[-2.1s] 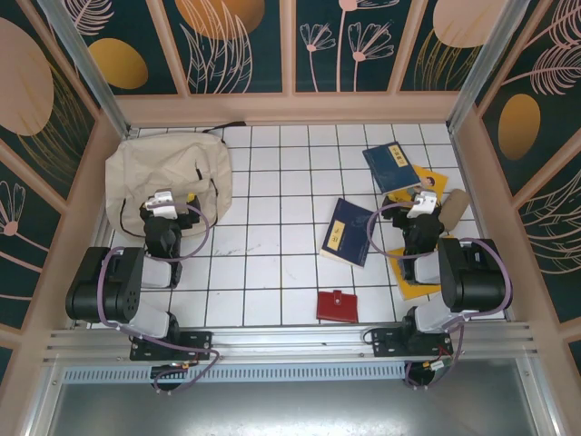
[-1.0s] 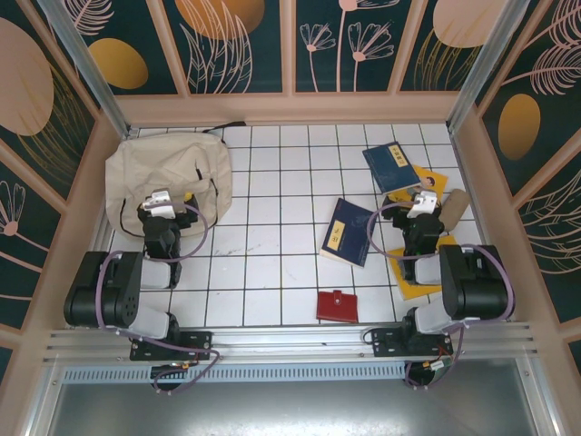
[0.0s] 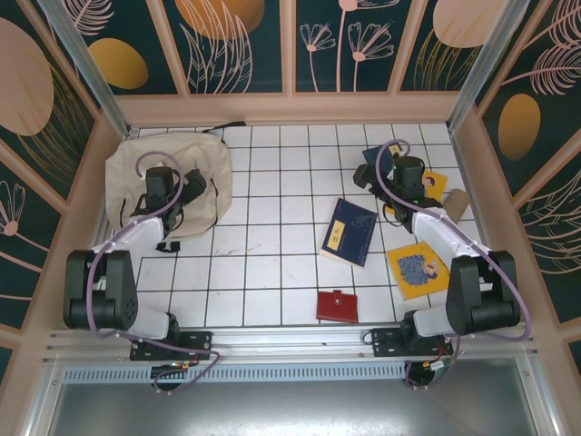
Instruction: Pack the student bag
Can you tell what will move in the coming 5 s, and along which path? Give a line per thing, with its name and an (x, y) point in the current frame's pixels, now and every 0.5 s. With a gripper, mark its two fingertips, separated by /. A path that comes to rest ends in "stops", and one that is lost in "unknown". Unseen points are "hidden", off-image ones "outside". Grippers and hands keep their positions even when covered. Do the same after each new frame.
beige backpack: (169, 184) (169, 184) (186, 190) (249, 193) (248, 196) (247, 198) (246, 202) (245, 205) (245, 205) (246, 200) (248, 192)
robot's left gripper: (172, 195)/(196, 178) (195, 194)/(216, 176) (230, 199)/(251, 183) (288, 208)/(313, 201) (270, 214)/(295, 205) (266, 212)/(283, 203) (283, 207)/(294, 201) (285, 211)/(293, 207) (286, 212)/(289, 210) (282, 209)/(283, 209) (268, 220)/(268, 220)
robot's right gripper: (361, 173)/(385, 186) (341, 183)/(364, 196) (340, 181)/(363, 194) (343, 181)/(367, 195) (320, 169)/(334, 176) (304, 180)/(313, 184) (304, 189)/(304, 189) (303, 191)/(303, 191) (302, 191)/(302, 191) (308, 191)/(308, 191) (310, 185)/(310, 186)

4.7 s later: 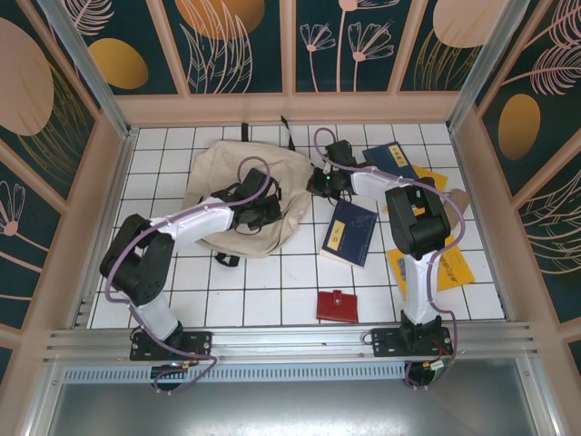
beige backpack: (247, 197) (249, 189) (250, 182) (251, 180) (251, 179) (251, 179) (255, 178) (260, 178) (263, 177) stops
robot's left gripper: (274, 214)/(275, 214) (262, 224)/(262, 224) (247, 225)/(247, 225) (249, 224)/(250, 224) (251, 219)/(251, 219) (251, 219)/(251, 219) (230, 214)/(230, 214) (215, 213)/(215, 213) (223, 206)/(223, 206) (230, 194)/(230, 194) (230, 191)/(230, 191)
robot's right gripper: (310, 189)/(310, 189) (311, 184)/(311, 184) (311, 177)/(313, 179) (300, 198)/(311, 205) (282, 221)/(290, 227) (283, 220)/(284, 220) (300, 210)/(300, 210) (321, 197)/(321, 197) (324, 183)/(333, 188) (274, 197)/(287, 195) (251, 200)/(263, 193)

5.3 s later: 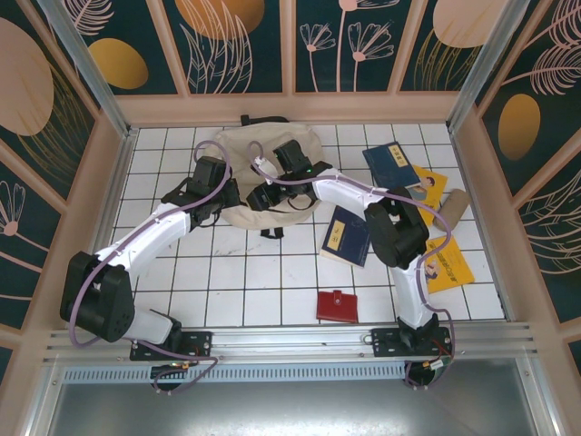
navy blue notebook with yellow label: (349, 233) (349, 233) (349, 233) (349, 233) (349, 233) (349, 233) (349, 233) (349, 233) (343, 231) (330, 229) (323, 227)
robot's left gripper: (230, 191)/(230, 191) (230, 191)/(230, 191) (229, 191)/(229, 191) (230, 191)/(230, 191) (228, 187)/(228, 187) (223, 192)/(223, 192) (209, 195)/(216, 192) (202, 180)/(226, 169) (219, 189)/(245, 177) (242, 197)/(267, 187) (239, 206)/(264, 195)
robot's right gripper: (248, 204)/(257, 198) (250, 203)/(254, 201) (250, 202)/(252, 201) (258, 211)/(259, 210) (270, 215)/(271, 215) (269, 214)/(270, 213) (258, 215)/(269, 208) (320, 191)/(338, 195) (357, 213)/(374, 223) (338, 235)/(351, 243) (325, 209)/(339, 215)

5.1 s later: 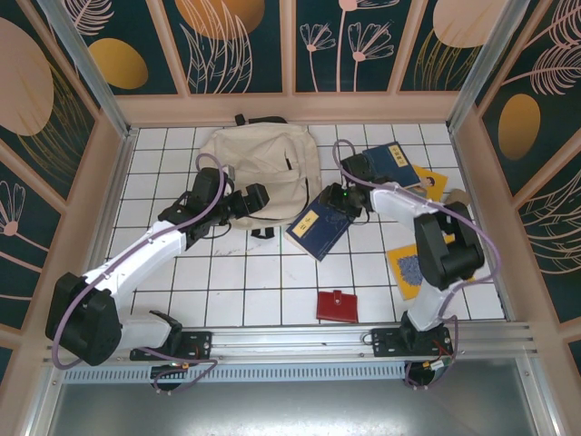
navy blue notebook with yellow label: (321, 226) (328, 228) (334, 230) (340, 233) (331, 233) (330, 235) (329, 234) (327, 233) (325, 233) (333, 231) (296, 171)
robot's left gripper: (239, 206)/(264, 195) (246, 204)/(271, 194) (284, 209)/(308, 202) (297, 227)/(318, 217) (294, 239)/(310, 229) (297, 244)/(310, 237) (300, 245)/(310, 239) (299, 245)/(310, 239) (313, 242)/(321, 236) (327, 235)/(329, 234) (291, 180)/(293, 179)
robot's right gripper: (324, 202)/(338, 208) (340, 203)/(352, 210) (360, 212)/(376, 220) (352, 233)/(366, 241) (342, 218)/(355, 225) (345, 226)/(356, 229) (341, 232)/(347, 234) (340, 233)/(345, 235) (339, 233)/(345, 235) (350, 225)/(364, 231) (334, 190)/(350, 202)

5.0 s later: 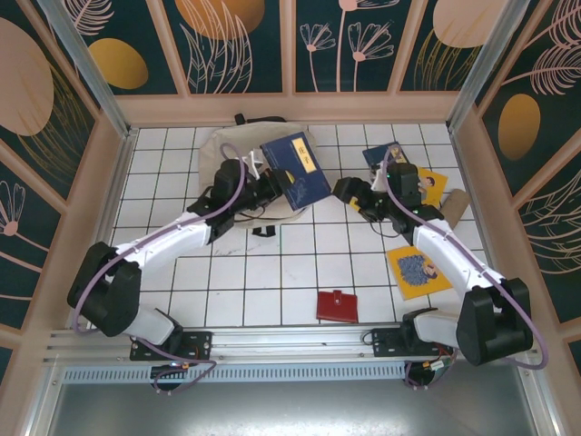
navy blue notebook with yellow label: (296, 171) (288, 154) (291, 159) (300, 167) (318, 181) (333, 185) (341, 188) stops
robot's left gripper: (291, 180)/(292, 179) (284, 163)/(285, 162) (284, 169)/(285, 167) (273, 178)/(282, 164) (250, 189)/(276, 186) (261, 197)/(286, 207) (259, 200)/(279, 211) (259, 198)/(269, 203) (270, 188)/(274, 190) (263, 194)/(279, 203) (267, 204)/(272, 206)
robot's right gripper: (333, 190)/(349, 202) (310, 176)/(316, 193) (303, 171)/(302, 179) (302, 178)/(302, 179) (327, 191)/(328, 192) (347, 197)/(348, 198) (344, 201)/(346, 203) stops

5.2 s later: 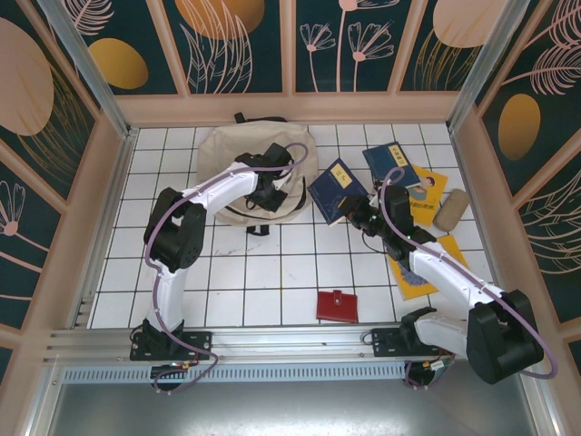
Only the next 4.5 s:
beige backpack: (257, 173) (263, 179) (268, 181) (271, 178) (272, 178) (273, 176) (273, 177) (271, 180) (273, 185) (271, 188)
navy blue notebook with yellow label: (338, 192) (342, 191) (332, 194) (308, 207) (275, 173) (267, 163) (267, 167) (266, 171) (268, 175) hidden
robot's left gripper: (269, 205)/(269, 205) (272, 188)/(272, 188) (275, 156)/(275, 156) (276, 139)/(277, 139) (277, 140)/(277, 140) (273, 140)/(273, 140) (270, 143)/(270, 143) (270, 143)/(270, 143) (270, 157)/(270, 157) (281, 187)/(282, 187)
robot's right gripper: (341, 204)/(343, 205) (345, 204)/(347, 205) (337, 208)/(339, 209) (314, 215)/(315, 217) (272, 177)/(273, 178) (264, 163)/(265, 165) (258, 157)/(263, 166) (270, 174)/(279, 194) (300, 205)/(313, 220) (374, 207)/(392, 221)

